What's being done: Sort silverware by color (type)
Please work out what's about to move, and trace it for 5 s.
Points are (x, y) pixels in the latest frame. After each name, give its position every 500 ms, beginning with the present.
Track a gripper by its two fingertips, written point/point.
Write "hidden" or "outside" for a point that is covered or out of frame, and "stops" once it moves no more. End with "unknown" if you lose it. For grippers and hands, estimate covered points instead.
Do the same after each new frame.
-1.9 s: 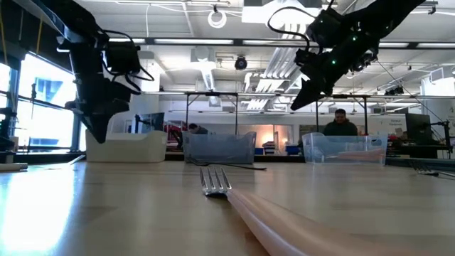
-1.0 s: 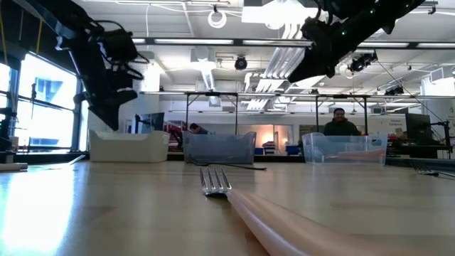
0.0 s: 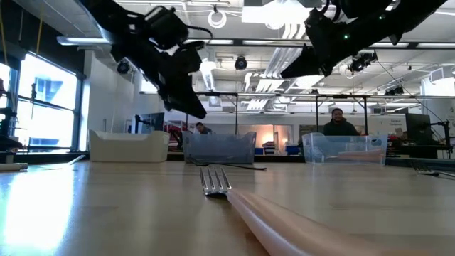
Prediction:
silver metal fork: (438, 172) (438, 172) (438, 172) (438, 172) (435, 173) (412, 161) (326, 127) (290, 94) (269, 62) (248, 30) (248, 29)
robot's left gripper: (204, 117)/(205, 115) (219, 119)/(220, 118) (224, 110)/(224, 110) (223, 112)/(223, 111) (223, 112)/(223, 112) (223, 111)/(223, 111) (215, 100)/(215, 100) (225, 75)/(224, 69) (241, 49)/(242, 36) (253, 44)/(253, 32) (256, 36)/(256, 24)
robot's right gripper: (282, 76)/(282, 76) (335, 114)/(335, 114) (444, 139)/(448, 139) (442, 161)/outside (433, 178)/(441, 178) (409, 165)/(409, 165) (317, 125)/(317, 125) (250, 50)/(250, 50) (246, 25)/(246, 25) (245, 18)/(245, 18) (245, 15)/(245, 15)

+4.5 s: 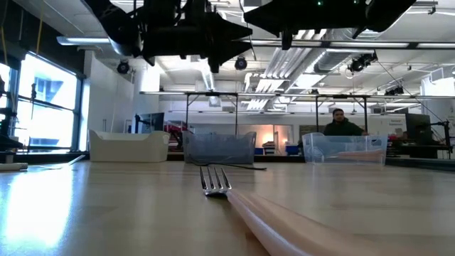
silver metal fork: (248, 30) (248, 29) (249, 29) (245, 37) (224, 77) (213, 116) (213, 134) (213, 145) (212, 156) stops
robot's left gripper: (253, 44)/(253, 32) (256, 36)/(256, 24) (256, 29)/(255, 28) (252, 36)/(252, 36) (227, 89)/(227, 88) (209, 123)/(209, 123) (211, 139)/(211, 139) (206, 152)/(206, 152) (204, 154)/(204, 155) (208, 125)/(209, 125) (189, 109)/(190, 109)
robot's right gripper: (245, 18)/(245, 18) (245, 15)/(245, 15) (245, 14)/(245, 14) (246, 16)/(247, 23) (264, 25)/(268, 32) (268, 30)/(272, 35) (268, 30)/(272, 36) (268, 30)/(272, 36) (268, 30)/(272, 36) (271, 40)/(276, 44) (260, 87)/(261, 87)

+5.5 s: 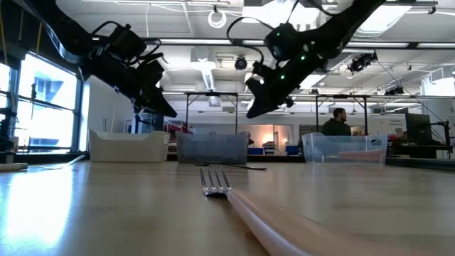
white-handled fork: (30, 166) (30, 166) (30, 166) (30, 166) (30, 166) (30, 166) (30, 166) (30, 166) (54, 149) (106, 118) (138, 132)
robot's left gripper: (177, 115)/(177, 115) (173, 123)/(173, 123) (173, 124)/(173, 124) (151, 124)/(151, 124) (46, 118)/(46, 118) (26, 147)/(30, 145) (37, 165)/(42, 165) (29, 172)/(30, 172) (72, 150)/(72, 150) (123, 113)/(123, 113) (146, 136)/(146, 136)
robot's right gripper: (249, 117)/(249, 117) (243, 131)/(243, 131) (249, 131)/(249, 131) (259, 104)/(259, 104) (259, 66)/(259, 66) (258, 71)/(258, 71) stops

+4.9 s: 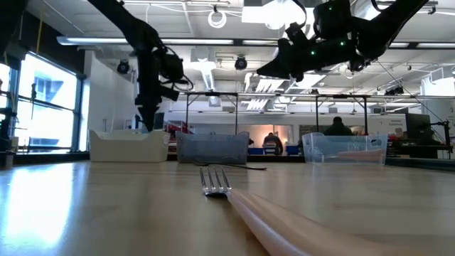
robot's left gripper: (150, 130)/(150, 130) (142, 146)/(142, 146) (138, 153)/(138, 153) (143, 126)/(144, 127) (186, 92)/(186, 92) (199, 72)/(199, 72) (201, 90)/(201, 90) (204, 97)/(204, 97) (206, 92)/(206, 92) (206, 93)/(206, 93) (205, 100)/(205, 100)
robot's right gripper: (258, 73)/(258, 73) (258, 75)/(258, 75) (258, 76)/(258, 76) (274, 81)/(274, 81) (342, 81)/(342, 81) (377, 90)/(383, 94) (360, 98)/(386, 115) outside outside outside outside

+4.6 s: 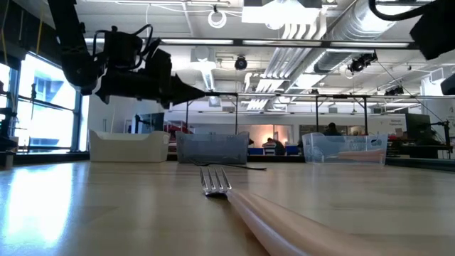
pink-handled fork: hidden hidden hidden hidden hidden (400, 118) (393, 135) (387, 152) (381, 169) stops
robot's left gripper: (206, 95)/(206, 95) (205, 100)/(205, 100) (205, 100)/(205, 100) (205, 100)/(205, 100) (207, 98)/(207, 98) (206, 98)/(206, 98) (206, 100)/(206, 100) (205, 106)/(205, 106) (205, 106)/(206, 106) (209, 104)/(209, 104) (207, 111)/(207, 111)
robot's right gripper: outside outside outside outside outside (414, 120)/(414, 121) (359, 159)/(364, 160) (357, 161)/(374, 162) (372, 128)/(354, 128) (390, 147)/(359, 146) (391, 172)/(372, 172)

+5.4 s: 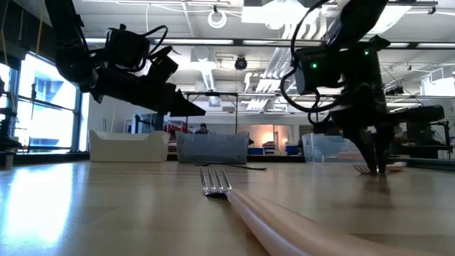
pink-handled fork: (381, 169) (354, 149) (350, 144) (345, 139) (347, 142) (352, 149) stops
robot's left gripper: (206, 113)/(206, 113) (206, 114)/(206, 114) (206, 114)/(206, 114) (205, 115)/(205, 115) (205, 116)/(205, 116) (205, 116)/(205, 116) (204, 117)/(204, 117) (189, 116)/(189, 116) (131, 125)/(131, 125) (2, 65)/(2, 65) outside
robot's right gripper: (379, 173)/(376, 173) (342, 150)/(341, 150) (316, 118)/(316, 118) (327, 131)/(328, 131) (333, 144)/(333, 144) (333, 140)/(334, 138) (314, 104)/(315, 104) (303, 95)/(303, 95) (280, 78)/(280, 78) (265, 85)/(265, 85) (260, 69)/(260, 69)

